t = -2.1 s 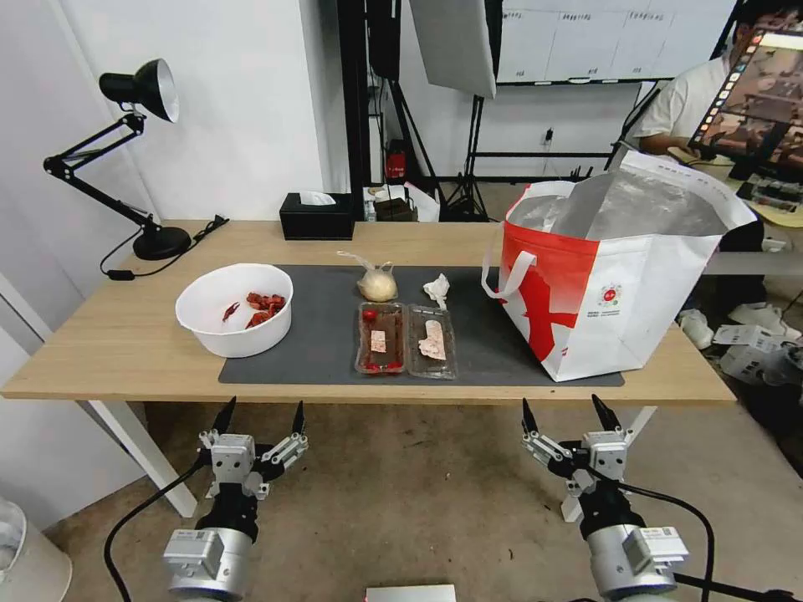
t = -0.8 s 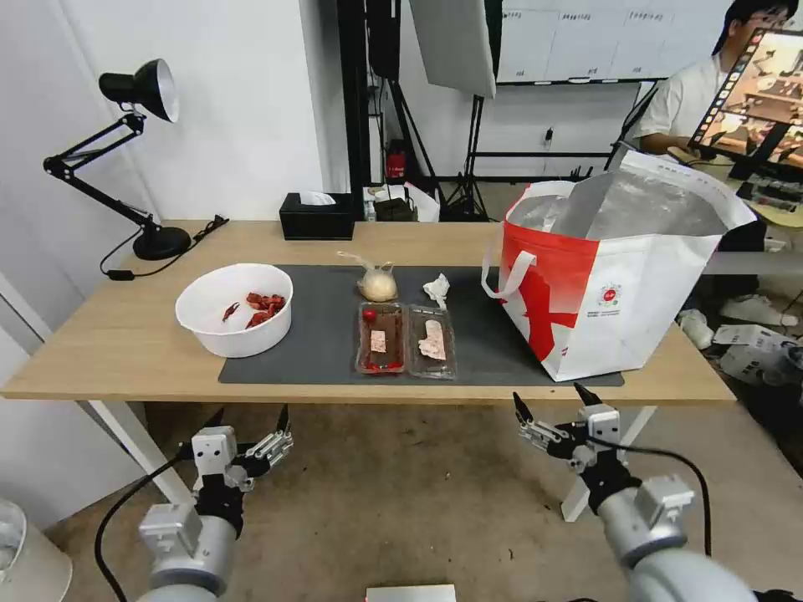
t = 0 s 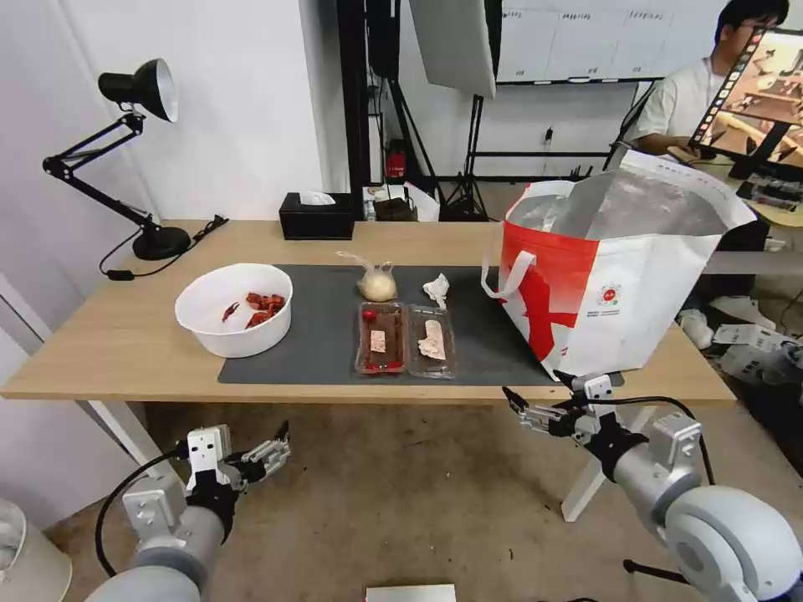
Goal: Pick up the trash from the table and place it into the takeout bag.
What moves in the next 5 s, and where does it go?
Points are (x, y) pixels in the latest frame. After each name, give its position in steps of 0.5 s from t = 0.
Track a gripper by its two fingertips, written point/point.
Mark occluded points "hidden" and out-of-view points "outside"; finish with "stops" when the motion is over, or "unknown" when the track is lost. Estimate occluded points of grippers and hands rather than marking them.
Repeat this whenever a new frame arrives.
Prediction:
clear plastic clamshell box: (405, 340) (405, 340) (405, 340) (405, 340) (405, 339) (405, 338) (407, 335) (398, 333) (385, 331) stops
robot's left gripper: (224, 433)/(287, 422) (220, 391)/(283, 382) (225, 369)/(291, 367) (219, 374)/(285, 372) (208, 382)/(275, 379) (201, 383)/(267, 379) (196, 383)/(264, 379) (195, 383)/(263, 378) (189, 384)/(258, 379) (191, 381)/(259, 377) (190, 375)/(258, 371)
robot's right gripper: (557, 373)/(506, 389) (551, 359)/(500, 373) (526, 372)/(499, 343) (444, 392)/(428, 350) (425, 378)/(404, 338) (414, 380)/(393, 339) (427, 370)/(407, 329) (450, 335)/(412, 314) (395, 342)/(359, 321) (403, 344)/(370, 317) (411, 293)/(380, 298)

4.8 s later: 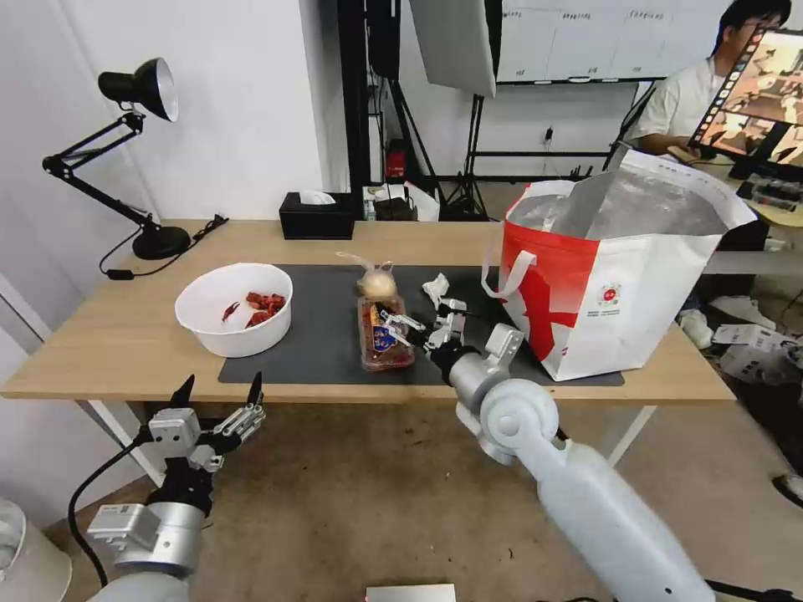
clear plastic clamshell box: (385, 332) (385, 332) (385, 332) (385, 332) (385, 332) (385, 332) (385, 332) (385, 332) (391, 331) (397, 334) (364, 272)
robot's left gripper: (191, 379)/(259, 375) (191, 373)/(259, 368) (218, 373)/(279, 368) (270, 362)/(316, 356) (300, 355)/(334, 338) (328, 350)/(360, 332) (348, 358)/(383, 340) (367, 360)/(397, 341) (379, 360)/(392, 351) (386, 356)/(386, 356) (358, 319)/(359, 319)
robot's right gripper: (413, 315)/(377, 305) (395, 273)/(380, 277) (373, 287)/(372, 287) (366, 295)/(366, 296) (372, 303)/(372, 303) (376, 303)/(376, 303) (379, 303)/(378, 303) (381, 303)/(381, 303) (383, 303)/(383, 303) (389, 296)/(389, 297) (436, 271)/(426, 274)

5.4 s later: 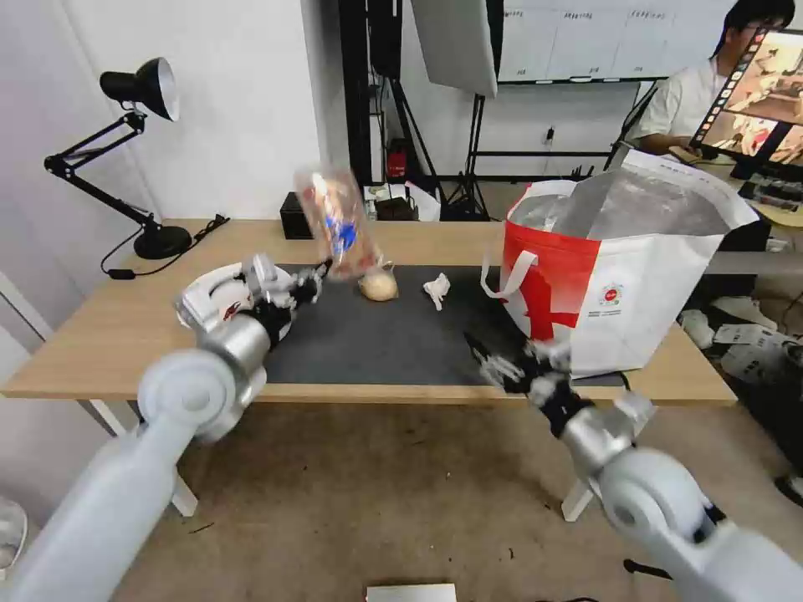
clear plastic clamshell box: (339, 223) (463, 134) (575, 140) hidden hidden hidden hidden hidden hidden hidden hidden
robot's left gripper: (330, 256)/(330, 256) (466, 164)/(466, 164) (552, 185)/(552, 185) (539, 167)/(560, 181) (389, 216)/(438, 237) (247, 335)/(307, 348) (200, 380)/(265, 383) (204, 383)/(267, 387) (198, 384)/(263, 387) (199, 391)/(262, 393) (197, 392)/(261, 394)
robot's right gripper: (503, 326)/(469, 338) (558, 380)/(506, 391) (555, 382)/(502, 393) (551, 384)/(499, 394) (561, 374)/(506, 383) (563, 367)/(508, 375) (563, 382)/(508, 390) (539, 372)/(488, 384) (455, 300)/(411, 316) (454, 271)/(410, 277) (450, 281)/(409, 287)

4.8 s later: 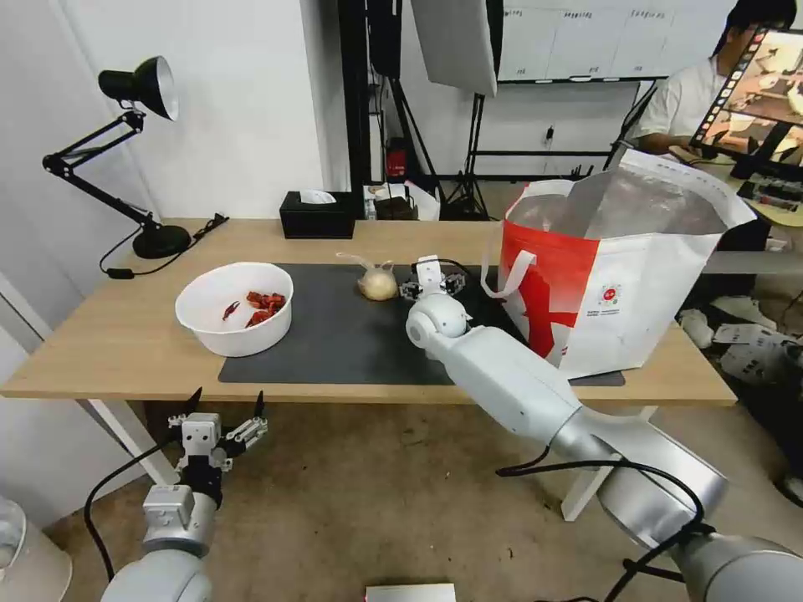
crumpled white tissue: hidden hidden hidden hidden (501, 203) (601, 177) hidden hidden hidden hidden hidden
robot's left gripper: (198, 391)/(262, 393) (197, 392)/(261, 394) (198, 392)/(262, 394) (197, 392)/(262, 394) (203, 394)/(267, 397) (205, 390)/(269, 393) (206, 388)/(272, 392) (207, 383)/(273, 387) (191, 390)/(260, 390) (201, 414)/(268, 415) (208, 416)/(274, 419)
robot's right gripper: (454, 274)/(411, 280) (450, 286)/(410, 290) (442, 293)/(424, 293) (429, 266)/(428, 267) (506, 164)/(506, 164) (605, 178)/(595, 179) (636, 177)/(590, 180) (611, 181)/(551, 176) (539, 237)/(483, 251) (542, 381)/(487, 396) (535, 392)/(482, 404)

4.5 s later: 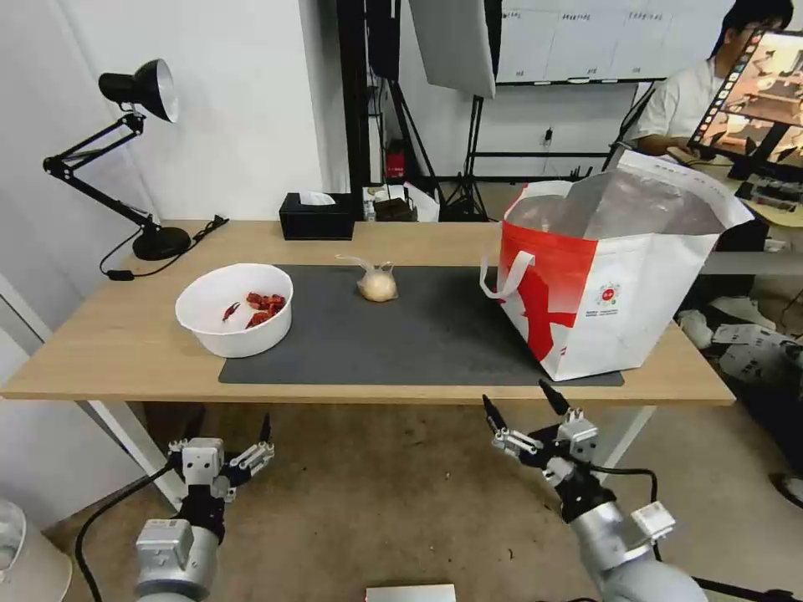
bun in a tied plastic bag: (376, 282) (376, 282) (376, 282) (376, 282) (376, 282) (390, 261) (406, 235) (487, 205) (588, 181) (595, 189) hidden
robot's left gripper: (202, 415)/(269, 416) (208, 416)/(274, 418) (218, 410)/(283, 413) (215, 414)/(279, 418) (208, 415)/(273, 418) (208, 414)/(273, 416) (209, 412)/(274, 416) (219, 414)/(285, 419) (235, 417)/(300, 423) (230, 414)/(296, 421) (230, 409)/(297, 416)
robot's right gripper: (540, 384)/(485, 398) (534, 391)/(481, 403) (477, 306)/(433, 323) (420, 272)/(379, 284) (396, 271)/(357, 282) (394, 281)/(365, 289) (394, 268)/(385, 271) (515, 164)/(510, 165) (600, 192)/(585, 195) (630, 192)/(577, 203) (623, 187)/(557, 192)

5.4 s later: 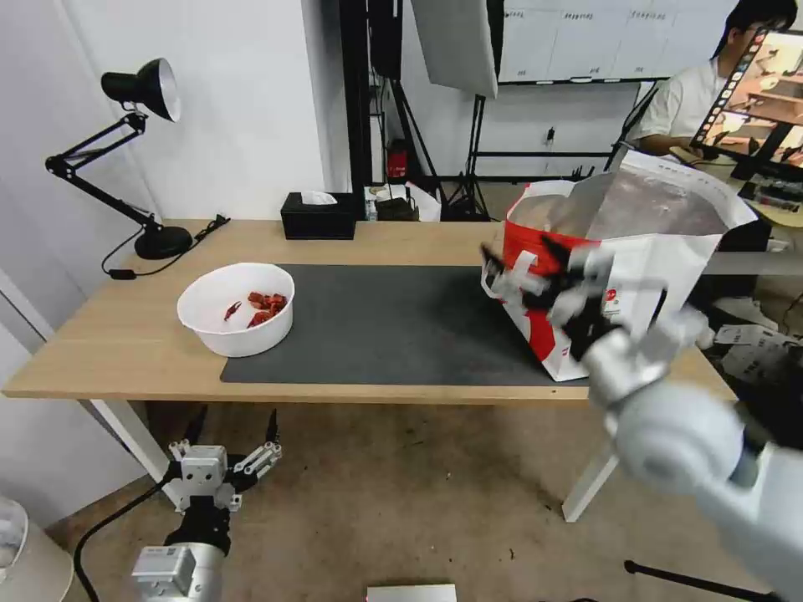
white plastic bowl with red food scraps: (235, 309) (235, 309) (235, 309) (235, 309) (235, 309) (235, 309) (239, 310) (245, 311) (370, 221) (496, 130) (566, 120)
robot's left gripper: (203, 411)/(274, 412) (207, 418)/(277, 419) (210, 423)/(279, 424) (151, 348)/(218, 340) (142, 315)/(195, 300) (160, 325)/(205, 304) (181, 325)/(201, 315) (202, 313)/(202, 313) (245, 198)/(245, 198) (401, 78)/(401, 78) (525, 108)/(525, 108)
robot's right gripper: (536, 250)/(478, 262) (531, 358)/(477, 374) (533, 380)/(479, 393) stops

